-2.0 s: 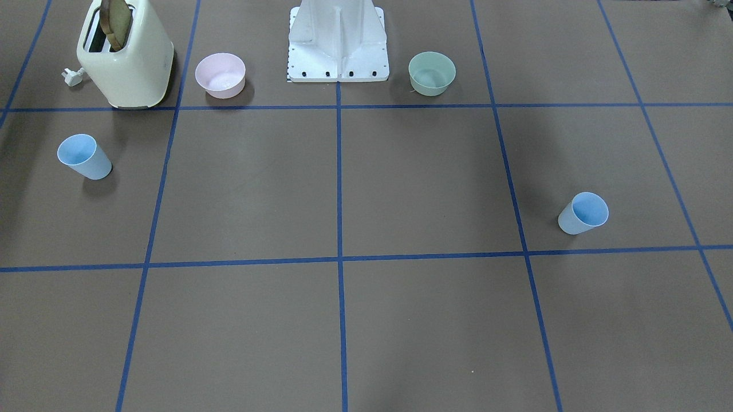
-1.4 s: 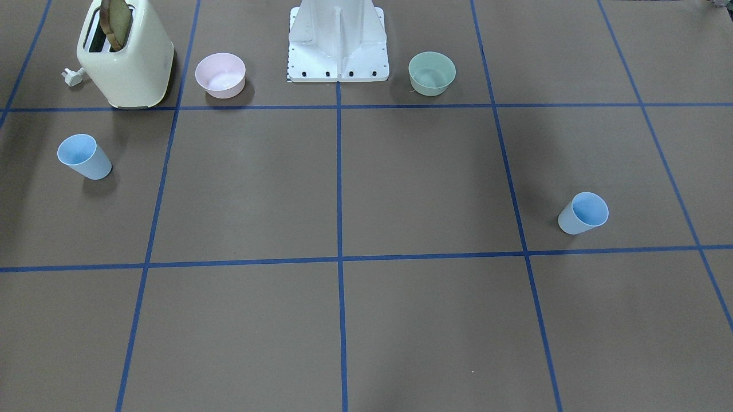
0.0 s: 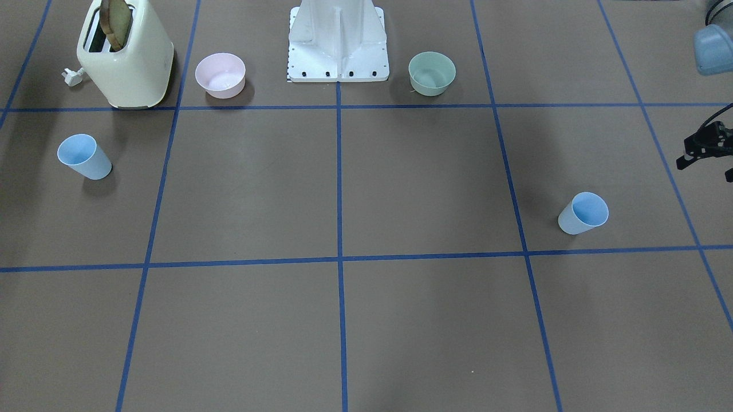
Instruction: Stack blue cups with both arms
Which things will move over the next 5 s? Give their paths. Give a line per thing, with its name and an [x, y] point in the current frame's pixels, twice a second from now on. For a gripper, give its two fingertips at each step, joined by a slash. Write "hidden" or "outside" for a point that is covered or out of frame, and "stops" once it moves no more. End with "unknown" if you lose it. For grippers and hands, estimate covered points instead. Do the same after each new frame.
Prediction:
light blue cup: [583, 213] [583, 213] [583, 213] [583, 213] [583, 213] [583, 213] [583, 213] [577, 209] [570, 205] [561, 201] [547, 199]
robot's left gripper: [725, 178]/[680, 166] [682, 185]/[639, 174] [660, 199]/[620, 187] [644, 202]/[606, 192] [633, 212]/[595, 204] [626, 217]/[593, 209] [618, 215]/[588, 208] [604, 211]/[581, 205] [585, 207]/[584, 207] [576, 203]/[575, 203] [561, 200]/[560, 200]
robot's right gripper: outside outside [16, 151]/outside [38, 149]/outside [45, 147]/[3, 167] [64, 149]/[22, 170] [69, 150]/[28, 171] [75, 149]/[35, 170] [83, 149]/[45, 169] [89, 147]/[52, 168] [90, 149]/[58, 167]

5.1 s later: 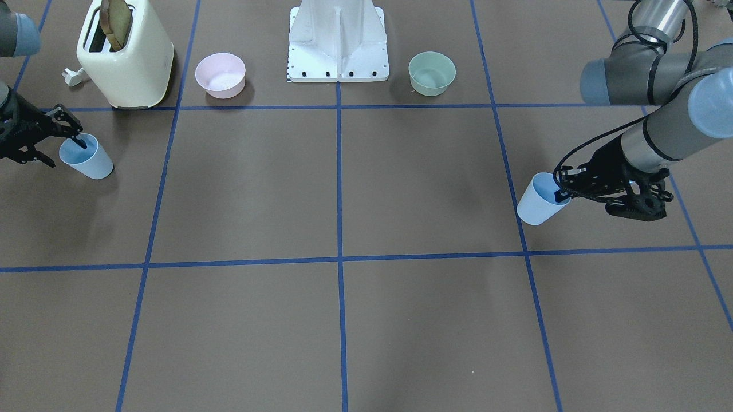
light blue cup: [85, 157] [85, 158] [83, 160] [79, 164] [88, 177] [100, 190] [122, 194] [142, 192] [161, 189] [180, 186] [204, 181]
light blue cup: [543, 198] [539, 196] [525, 193] [504, 191] [469, 191] [432, 191] [396, 196] [374, 198] [361, 198] [349, 198] [344, 198]
robot's left gripper: [559, 198]/[557, 198] [554, 195]/[553, 194] [550, 194]/[549, 194] [521, 190]/[520, 190] [483, 187]/[482, 187] [449, 188]/[448, 188] [414, 192]/[413, 192] [381, 194]/[379, 194] [364, 191]/[362, 191] [360, 192]/[359, 192] [364, 192]/[348, 191]
robot's right gripper: [88, 150]/[58, 167] [79, 160]/[64, 169] [68, 168]/[67, 169] [65, 172]/[64, 172] [70, 186]/[68, 186] [82, 199]/[80, 200] [105, 204]/[103, 205] [128, 202]/[126, 203] [165, 196]/[163, 197] [170, 195]/[168, 196] [175, 193]/[173, 194]

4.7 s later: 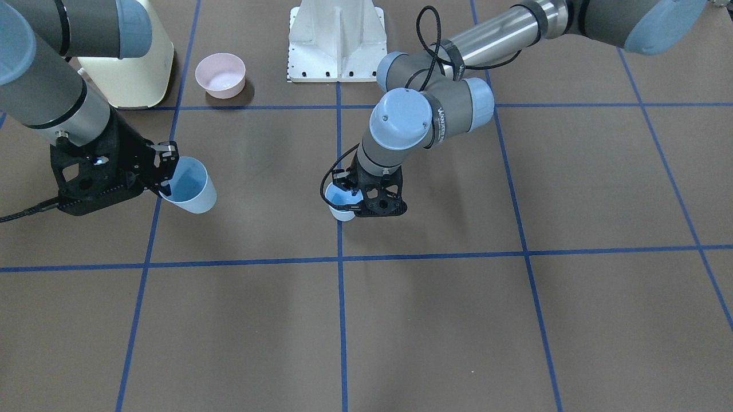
light blue cup: [188, 184] [217, 178] [246, 172] [299, 168] [324, 168] [340, 169] [342, 171] [342, 173] [341, 175] [341, 178] [340, 181]
robot's left gripper: [361, 192]/[357, 192] [374, 193]/[343, 192] [420, 199]/[383, 196] [502, 214]/[465, 208] [568, 226]/[530, 216] [580, 226]/[543, 216] stops
robot's right gripper: [171, 195]/[169, 195] [188, 190]/[186, 191] [228, 182]/[226, 183] [281, 176]/[279, 177] [313, 175]/[312, 176] [323, 177]/[322, 178] [326, 179]/[324, 179] [325, 180]/[323, 180] [327, 181]/[325, 181] [327, 182]/[326, 183] [324, 189]/[322, 189]

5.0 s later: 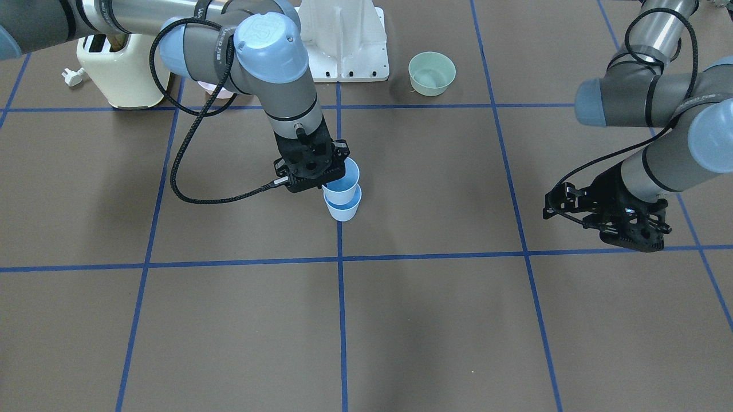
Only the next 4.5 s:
robot's left gripper: [582, 223]/[545, 214] [582, 223]/[545, 214] [582, 223]/[545, 214] [582, 223]/[545, 214] [582, 224]/[545, 214] [606, 225]/[564, 213] [689, 218]/[643, 205] outside/[694, 167] outside/[717, 153] outside/[722, 145]
robot's right gripper: [324, 189]/[322, 189] [327, 193]/[326, 194] [327, 192]/[325, 192] [330, 190]/[321, 193] [335, 181]/[290, 197] [253, 195]/[204, 212] [178, 207]/[123, 224] [112, 206]/[55, 217] outside outside

